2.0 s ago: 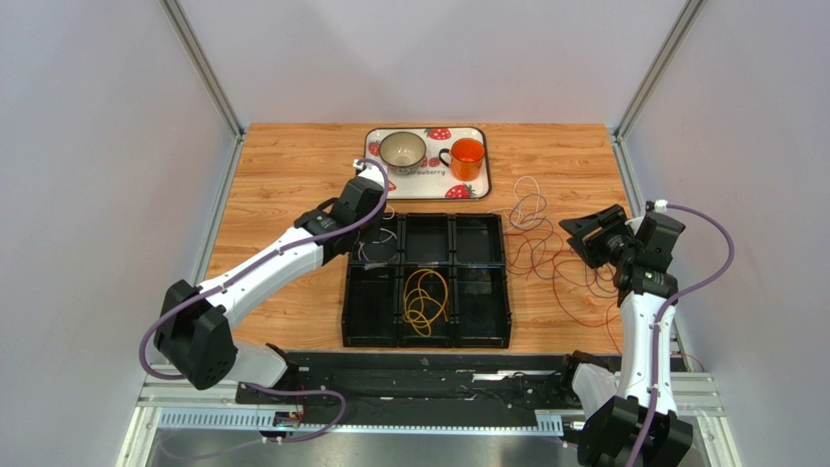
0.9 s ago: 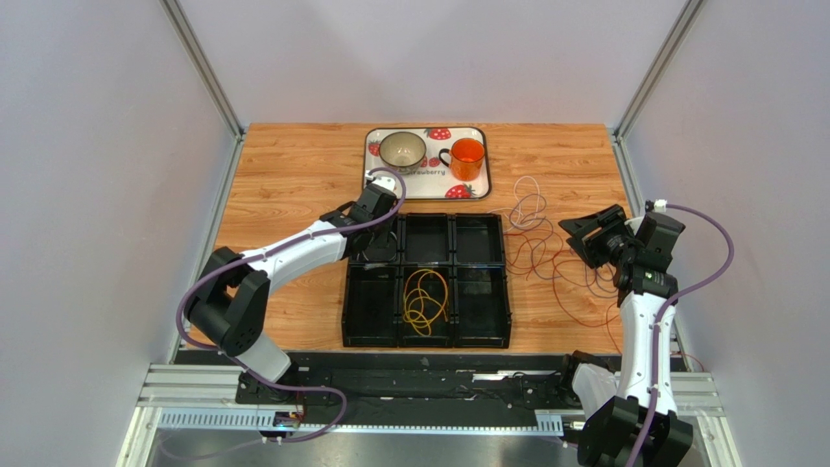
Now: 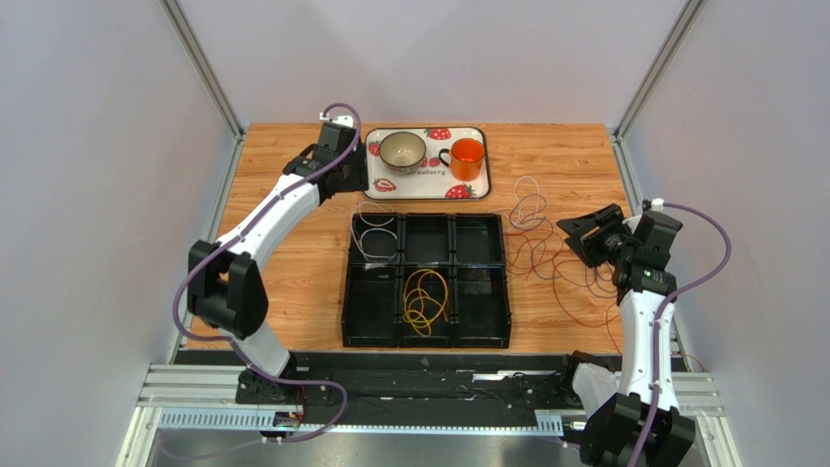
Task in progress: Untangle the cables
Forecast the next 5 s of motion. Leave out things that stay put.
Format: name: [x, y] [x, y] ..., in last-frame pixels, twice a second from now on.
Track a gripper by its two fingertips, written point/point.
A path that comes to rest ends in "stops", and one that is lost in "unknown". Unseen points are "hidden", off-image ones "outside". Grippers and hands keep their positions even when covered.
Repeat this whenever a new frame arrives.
robot's left gripper: [338, 183]/[362, 182] [349, 198]/[369, 194] [355, 211]/[369, 208] [365, 205]/[365, 205] [364, 187]/[364, 187] [365, 218]/[365, 218] [368, 228]/[368, 228] [357, 227]/[370, 227] [339, 205]/[371, 204] [347, 251]/[376, 248] [409, 240]/[426, 242]
robot's right gripper: [559, 222]/[566, 237] [557, 222]/[565, 237] [556, 223]/[563, 238] [555, 223]/[562, 238] [556, 222]/[563, 236] [556, 224]/[563, 238] [555, 226]/[563, 240] [554, 227]/[562, 241] [540, 217]/[550, 229] [483, 232]/[495, 229] [392, 261]/[413, 255]

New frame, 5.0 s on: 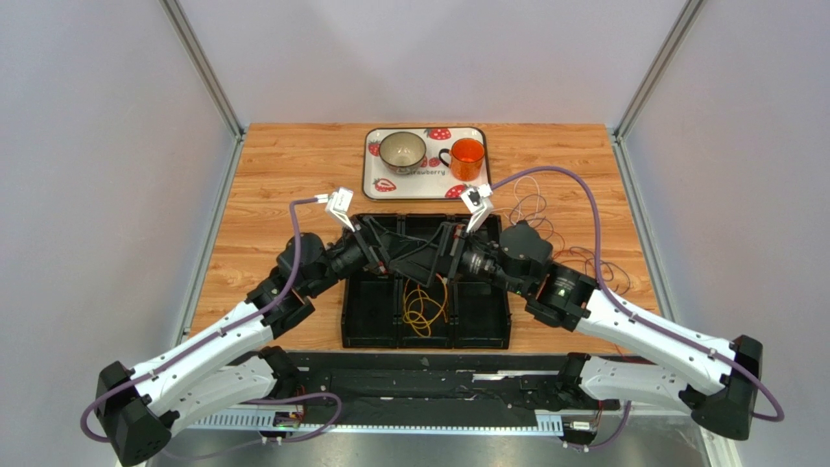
blue cable: [528, 214] [528, 214] [528, 214] [528, 214] [528, 214] [528, 214] [528, 214] [528, 214] [528, 213] [528, 162] [518, 145]
robot's left gripper: [409, 240]/[426, 242] [433, 245]/[446, 253] [406, 238]/[423, 249] [300, 237]/[340, 237] [289, 251]/[332, 255] [296, 258]/[338, 266] stops
robot's right gripper: [392, 261]/[413, 255] [397, 244]/[414, 236] [434, 236]/[456, 226] [507, 198]/[550, 207] [524, 206]/[561, 222] [519, 204]/[548, 219] [514, 201]/[541, 215] [516, 199]/[540, 212] [526, 215]/[531, 218] [536, 173]/[536, 173] [526, 126]/[526, 126]

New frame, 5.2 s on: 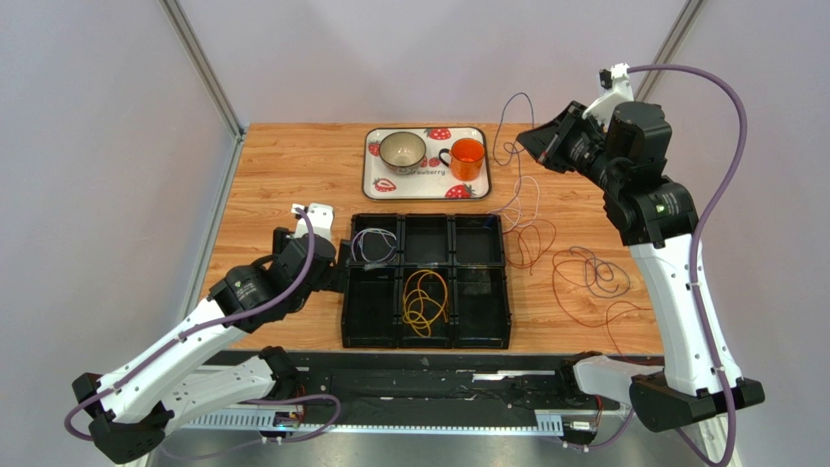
blue cable: [512, 152] [506, 195] [498, 226] [489, 247] [489, 244] [481, 265] [485, 287] [482, 295] [479, 298] stops
robot's left gripper: [299, 258]/[339, 266] [298, 258]/[339, 266] [294, 258]/[335, 265] [293, 257]/[335, 264] [292, 257]/[334, 263] [292, 257]/[334, 263] [292, 257]/[333, 263] [291, 257]/[333, 263] [292, 257]/[334, 264] [299, 252]/[338, 262] [277, 256]/[315, 260]
robot's right gripper: [521, 136]/[521, 136] [500, 198]/[500, 198] [497, 238]/[497, 238] [496, 248]/[496, 248] [494, 238]/[494, 238] [483, 268]/[483, 268] [489, 291]/[489, 291] [491, 300]/[491, 300] [479, 287]/[500, 289] [498, 256]/[529, 258] [517, 216]/[540, 223]

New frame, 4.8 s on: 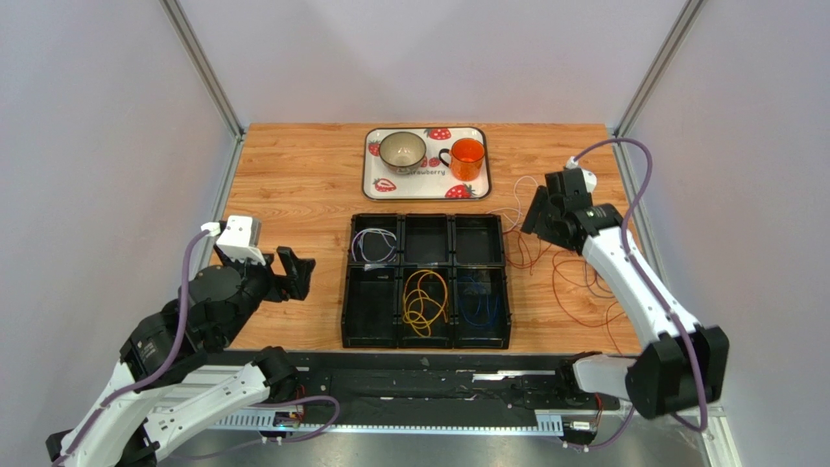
short red cable: [529, 244] [529, 244] [529, 244] [528, 244] [526, 239] [523, 203] [480, 200] [472, 222] [471, 238] stops
robot's left gripper: [275, 255]/[313, 259] [283, 257]/[320, 262] [292, 259]/[328, 265] stops
robot's right gripper: [527, 229]/[554, 239] [513, 211]/[534, 217] [525, 242]/[546, 250] [521, 242]/[538, 248] [530, 244]/[530, 244] [534, 200]/[534, 200] [489, 191]/[489, 191] [480, 211]/[480, 211] [491, 233]/[491, 233] [481, 241]/[481, 241] [474, 234]/[492, 234]

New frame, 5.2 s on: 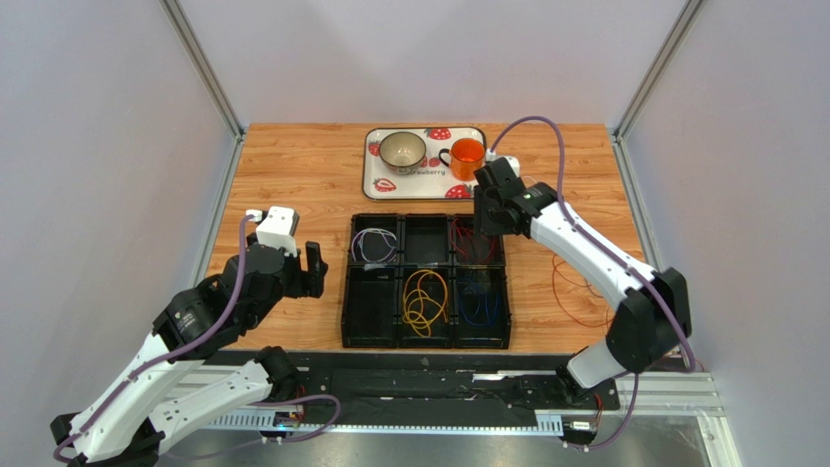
long red cable: [590, 292] [590, 292] [590, 292] [588, 289] [574, 273] [550, 247] [546, 238] [552, 223] [550, 196] [505, 176] [476, 158]
thin dark cable: [600, 272] [600, 272] [600, 272] [599, 271] [576, 256] [539, 230] stops
thin white cable: [521, 204] [521, 204] [521, 204] [521, 204] [518, 201] [510, 194] stops
robot's right gripper: [482, 228]/[502, 228] [561, 260]/[598, 284] [604, 283]/[627, 316] [601, 284]/[619, 317] [598, 275]/[598, 275] [532, 226]/[532, 226] [555, 253]/[555, 253] [578, 173]/[578, 173] [580, 101]/[580, 101] [499, 94]/[499, 94] [464, 68]/[464, 68]

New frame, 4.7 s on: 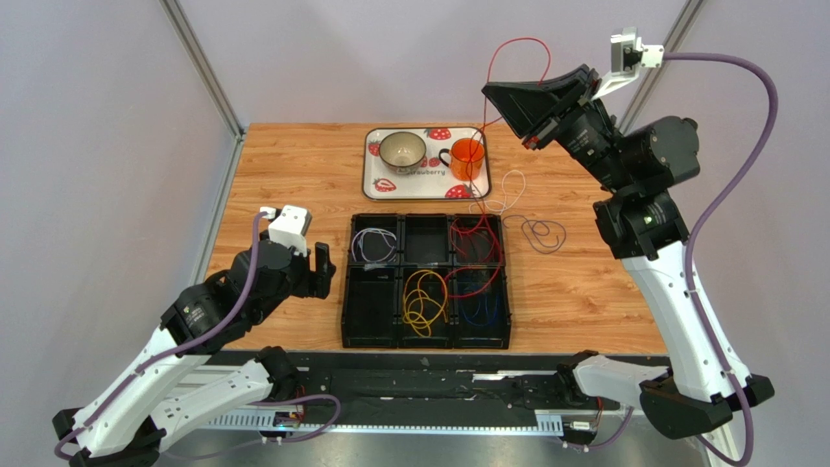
long red cable: [489, 178] [470, 147] [471, 162] [479, 184] [492, 180] [507, 178] [536, 180] [526, 183] [501, 189] [480, 199] [475, 216]
robot's right gripper: [487, 83]/[487, 83] [460, 66]/[460, 66] [482, 60]/[482, 60] [487, 91]/[487, 91] [513, 73]/[513, 73] [529, 76]/[529, 76] [565, 83]/[565, 83] [540, 96]/[540, 96] [495, 109]/[495, 109] [468, 126]/[468, 126] [454, 151]/[454, 151]

